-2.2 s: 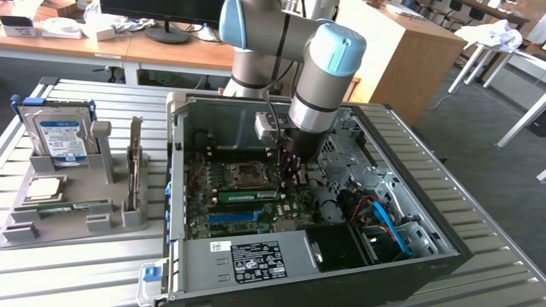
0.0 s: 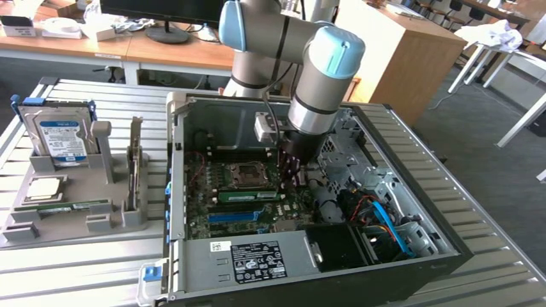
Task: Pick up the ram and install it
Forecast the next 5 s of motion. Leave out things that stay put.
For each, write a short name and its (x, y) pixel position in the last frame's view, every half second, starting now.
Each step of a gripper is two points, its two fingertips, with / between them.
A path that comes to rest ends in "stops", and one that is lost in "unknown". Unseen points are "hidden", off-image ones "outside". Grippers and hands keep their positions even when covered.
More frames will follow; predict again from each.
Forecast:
gripper: (280, 193)/(280, 193) (280, 193)/(280, 193) (280, 193)/(280, 194) (280, 193)/(280, 194) (280, 191)/(280, 191) (281, 189)/(281, 189) (282, 187)/(282, 187) (282, 187)/(282, 187) (281, 187)/(281, 187) (275, 187)/(275, 187) (270, 187)/(270, 187)

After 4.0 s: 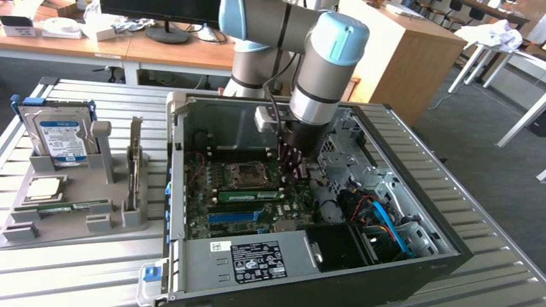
gripper: (281, 187)/(281, 187) (275, 187)/(275, 187) (270, 187)/(270, 187) (264, 187)/(264, 187) (258, 187)/(258, 187) (251, 188)/(252, 188) (248, 188)/(248, 188) stops

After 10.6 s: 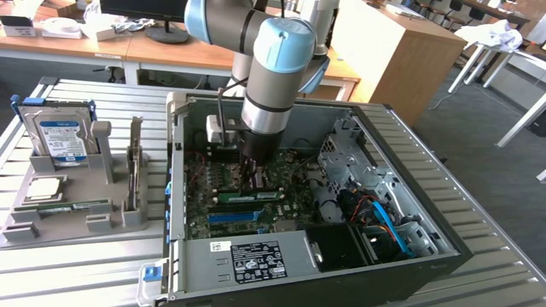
gripper: (243, 195)/(243, 195) (243, 195)/(243, 195) (243, 195)/(243, 195) (243, 195)/(243, 195) (243, 195)/(243, 195) (244, 193)/(244, 193) (244, 189)/(245, 189) (245, 185)/(245, 185) (247, 180)/(247, 180) (248, 175)/(248, 176) (249, 170)/(249, 170)

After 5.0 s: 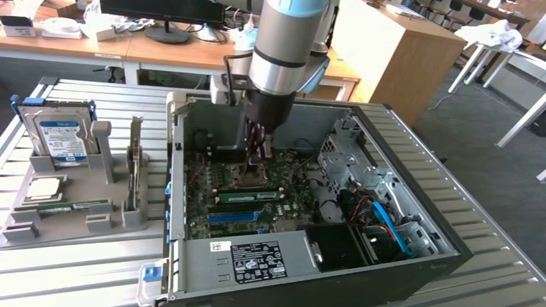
gripper: (249, 170)/(249, 170) (250, 165)/(250, 165) (252, 160)/(252, 160) (253, 155)/(253, 155) (254, 151)/(254, 151) (255, 147)/(255, 148) (255, 146)/(255, 146) (255, 146)/(255, 146) (259, 146)/(259, 146) (263, 146)/(263, 146) (267, 146)/(268, 146)

